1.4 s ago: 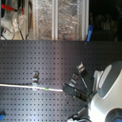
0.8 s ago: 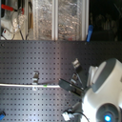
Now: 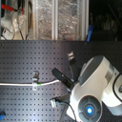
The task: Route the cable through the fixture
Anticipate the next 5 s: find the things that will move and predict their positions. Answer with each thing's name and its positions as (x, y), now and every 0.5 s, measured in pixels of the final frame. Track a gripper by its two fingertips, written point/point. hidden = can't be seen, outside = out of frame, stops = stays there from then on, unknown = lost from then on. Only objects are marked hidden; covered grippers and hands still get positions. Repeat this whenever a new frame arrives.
white cable with green mark: (60, 81) (60, 78) (61, 75) (61, 74) (60, 75) (60, 74) (61, 72) (61, 71) (61, 71) (61, 75) (61, 75)
robot's right gripper: (76, 85)/(76, 83) (75, 82)/(75, 81) (75, 81)/(75, 80) (71, 81)/(72, 79) (69, 80)/(70, 79) (67, 79)/(68, 78) (67, 78)/(68, 77) (67, 74)/(68, 74) (67, 74)/(68, 74) (68, 76)/(69, 76) (68, 77)/(69, 77)

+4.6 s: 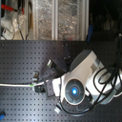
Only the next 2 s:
white cable with green mark: (61, 75) (61, 75) (61, 75) (61, 74) (61, 73)
robot's right gripper: (68, 77)/(69, 77) (68, 77)/(69, 76) (68, 76)/(69, 76) (69, 74)/(69, 74) (71, 70)/(72, 69)

